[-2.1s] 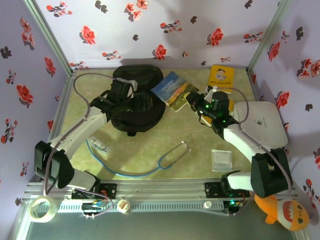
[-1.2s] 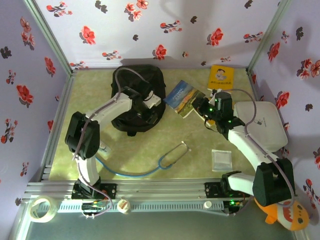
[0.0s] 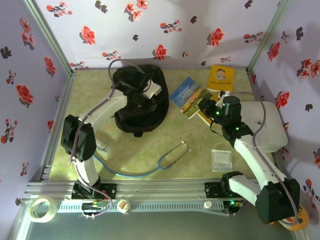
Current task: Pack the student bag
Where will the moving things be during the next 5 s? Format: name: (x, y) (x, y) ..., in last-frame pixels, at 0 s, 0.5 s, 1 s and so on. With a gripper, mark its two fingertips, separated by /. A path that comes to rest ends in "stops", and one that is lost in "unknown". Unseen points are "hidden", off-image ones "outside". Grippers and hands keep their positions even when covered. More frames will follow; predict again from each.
black backpack: (141, 99) (145, 101) (148, 102) (149, 101) (147, 101) (145, 101) (146, 101) (146, 101) (146, 101) (143, 101) (142, 101)
blue Animal Farm book: (190, 97) (177, 112) (167, 114) (160, 102) hidden hidden (150, 102) (150, 102) (150, 102) hidden hidden
robot's left gripper: (153, 107)/(154, 107) (158, 94)/(158, 94) (162, 90)/(162, 90) (162, 87)/(162, 88) (164, 88)/(164, 89) (162, 88)/(162, 89) (162, 87)/(162, 87) (160, 86)/(161, 86) (161, 87)/(161, 87) (162, 89)/(162, 89) (159, 88)/(159, 88)
robot's right gripper: (199, 102)/(200, 103) (192, 116)/(193, 117) (180, 119)/(180, 120) (170, 101)/(171, 102) (160, 98)/(161, 99) (161, 97)/(162, 100) (157, 97)/(157, 99) (163, 100)/(166, 105) (162, 108)/(166, 113) (159, 108)/(162, 111) (151, 104)/(154, 108)

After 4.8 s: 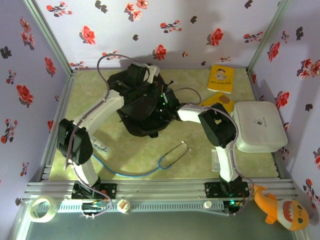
yellow book with brown speech bubble: (214, 107) (214, 108) (214, 108) (211, 110) (205, 121) (201, 128) (201, 128) (201, 127) (201, 127) (202, 124) (203, 121)
robot's left gripper: (161, 88)/(162, 88) (157, 94)/(157, 94) (147, 100)/(161, 101) (147, 100)/(162, 99) (165, 103)/(180, 104) (183, 115)/(195, 117) (186, 124)/(194, 126) (187, 126)/(195, 127) (187, 127)/(195, 126) (191, 121)/(196, 120) (195, 123)/(198, 122)
robot's right gripper: (151, 104)/(153, 107) (165, 105)/(170, 111) (199, 103)/(210, 112) (199, 103)/(210, 109) (190, 122)/(200, 128) (211, 124)/(218, 129) (212, 134)/(216, 137) (211, 134)/(214, 136) (210, 132)/(213, 135) (210, 130)/(212, 132) (208, 127)/(211, 130)

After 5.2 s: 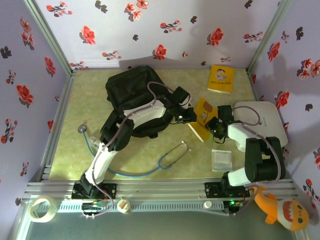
yellow book with brown speech bubble: (203, 119) (178, 99) (159, 83) (154, 76) (154, 77) (155, 79) (174, 82) (195, 90) (204, 94) (208, 95) (209, 97)
robot's left gripper: (195, 122)/(196, 122) (176, 104)/(177, 104) (153, 92)/(154, 91) (152, 85)/(153, 84) (154, 88)/(154, 87) (153, 90)/(154, 89) (141, 94)/(151, 87) (142, 104)/(157, 111) (151, 119)/(159, 127) (158, 120)/(162, 124) (157, 120)/(162, 127)
robot's right gripper: (208, 127)/(211, 130) (201, 110)/(207, 119) (181, 100)/(185, 112) (167, 88)/(168, 100) (157, 88)/(156, 95) (159, 89)/(158, 91) (175, 91)/(176, 92) (196, 100)/(197, 101) (204, 103)/(206, 105) (207, 103)/(208, 105) (207, 105)/(208, 106)

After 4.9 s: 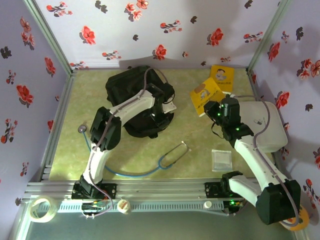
yellow book with brown speech bubble: (209, 97) (209, 98) (210, 98) (198, 110) (185, 109) (173, 108) hidden hidden hidden hidden hidden
robot's left gripper: (157, 119)/(163, 126) (156, 118)/(159, 122) (159, 113)/(159, 113) (161, 97)/(161, 97) (164, 93)/(164, 93) (164, 93)/(164, 93) (165, 93)/(165, 93) (163, 92)/(163, 92) (159, 92)/(159, 92) (151, 102)/(151, 102) (144, 104)/(159, 110)
robot's right gripper: (207, 104)/(208, 106) (207, 105)/(208, 107) (209, 106)/(210, 107) (200, 118)/(200, 119) (182, 119)/(183, 120) (173, 112)/(174, 113) (163, 108)/(164, 109) (154, 105)/(156, 107) (158, 102)/(162, 109) (194, 97)/(201, 107) (208, 80)/(217, 89)

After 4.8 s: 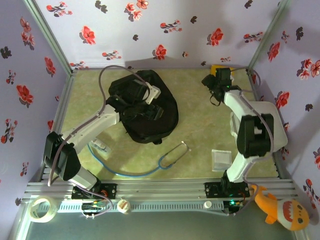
yellow book with cartoon boy's face: (221, 79) (221, 79) (220, 81) (214, 92) (205, 107) (200, 116) (200, 116) (200, 116) (200, 116) (204, 111) (206, 110)
robot's left gripper: (149, 104)/(160, 111) (132, 101)/(150, 105) (130, 102)/(148, 104) (133, 103)/(150, 106) (141, 102)/(158, 103) (172, 105)/(186, 107) (189, 118)/(199, 120) (184, 123)/(192, 124) (186, 124)/(193, 124) (193, 115)/(198, 114) (196, 117)/(198, 116)
robot's right gripper: (207, 82)/(216, 93) (208, 80)/(217, 89) (207, 78)/(216, 87) (199, 91)/(208, 100) (188, 115)/(196, 124) (206, 111)/(216, 119) (210, 123)/(216, 126) (211, 125)/(214, 127) (210, 126)/(212, 127) stops

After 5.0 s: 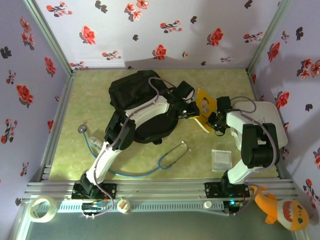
yellow book with cartoon boy's face: (206, 110) (193, 103) (175, 78) (174, 77) (174, 77) (175, 80) (194, 85) (206, 95) (207, 97) (209, 98) (204, 106)
robot's left gripper: (196, 117)/(198, 116) (186, 109)/(187, 109) (170, 89)/(170, 88) (171, 86)/(171, 85) (171, 85)/(171, 84) (170, 88)/(170, 87) (156, 109)/(166, 105) (161, 119)/(174, 125) (162, 122)/(171, 128) (164, 123)/(165, 124) (160, 106)/(160, 106)
robot's right gripper: (210, 125)/(212, 126) (205, 110)/(212, 117) (190, 93)/(193, 104) (183, 85)/(182, 97) (181, 81)/(179, 91) (180, 85)/(180, 86) (199, 92)/(199, 93) (209, 102)/(210, 104) (209, 103)/(210, 104) (211, 104)/(212, 105) (208, 111)/(209, 112)

